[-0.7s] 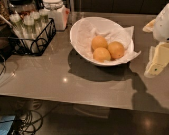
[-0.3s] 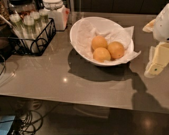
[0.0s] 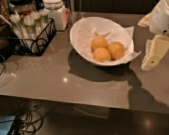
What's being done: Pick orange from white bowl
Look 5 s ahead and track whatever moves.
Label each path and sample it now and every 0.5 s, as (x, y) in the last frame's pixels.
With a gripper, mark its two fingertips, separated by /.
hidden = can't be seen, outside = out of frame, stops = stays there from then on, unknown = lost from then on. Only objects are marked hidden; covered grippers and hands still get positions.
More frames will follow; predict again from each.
white robot gripper: (145, 68)/(139, 24) (143, 55)/(136, 13) (140, 50)/(134, 12) (136, 49)/(132, 17) (129, 48)/(126, 24) (121, 47)/(118, 33) (118, 50)/(114, 36) (116, 54)/(111, 37) (114, 55)/(110, 39) (114, 56)/(110, 41) (116, 58)/(111, 42)

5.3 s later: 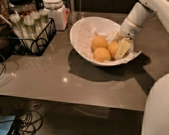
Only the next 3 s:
orange: (116, 50) (116, 50) (117, 48) (120, 45) (123, 40) (122, 39) (120, 39)
white robot gripper: (117, 59)/(112, 42) (117, 59)/(113, 44) (118, 57)/(115, 42) (120, 54)/(118, 39) (122, 50)/(121, 33) (121, 50)/(120, 33) (118, 50)/(118, 32)

